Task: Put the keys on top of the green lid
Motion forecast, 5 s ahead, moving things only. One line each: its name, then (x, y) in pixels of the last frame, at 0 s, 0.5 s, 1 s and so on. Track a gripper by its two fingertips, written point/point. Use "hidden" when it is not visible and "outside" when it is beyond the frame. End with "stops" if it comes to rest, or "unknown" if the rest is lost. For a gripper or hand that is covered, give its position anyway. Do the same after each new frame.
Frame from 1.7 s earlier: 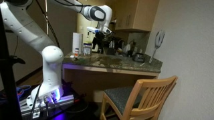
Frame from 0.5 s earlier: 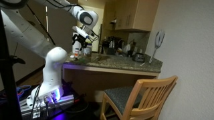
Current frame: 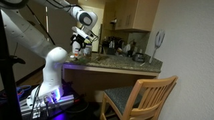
gripper: (79, 51)/(72, 46) (82, 55)/(74, 51) (89, 54)/(81, 50) (86, 52)/(78, 49) (76, 44)/(67, 41) (76, 47)/(67, 48) (78, 53)/(70, 53) (76, 55)/(68, 55) (75, 56)/(67, 56) stops

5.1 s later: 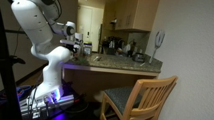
small dark keys: (76, 59) (76, 59) (76, 59) (76, 59) (76, 59) (76, 59) (76, 59) (77, 59) (77, 57) (78, 55) (80, 50)
gripper: (74, 56)/(66, 55) (75, 55)/(68, 54) (79, 59)/(74, 56) (77, 60)/(72, 57) (78, 60)/(73, 57) (79, 60)/(74, 57) (78, 60)/(75, 58) (76, 59)/(76, 59) (76, 59)/(76, 59) (78, 57)/(77, 57) (80, 49)/(79, 48)

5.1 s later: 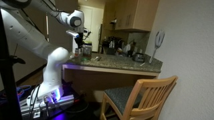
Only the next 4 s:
small dark keys: (80, 49) (82, 49) (85, 53) (84, 54) (83, 56) (83, 57) (83, 58) stops
gripper: (80, 48)/(79, 48) (82, 48)/(81, 48) (85, 51)/(84, 51) (84, 53)/(84, 53) (83, 55)/(83, 55) (83, 56)/(82, 56) (83, 57)/(82, 57) (84, 57)/(82, 56) (87, 55)/(83, 52)

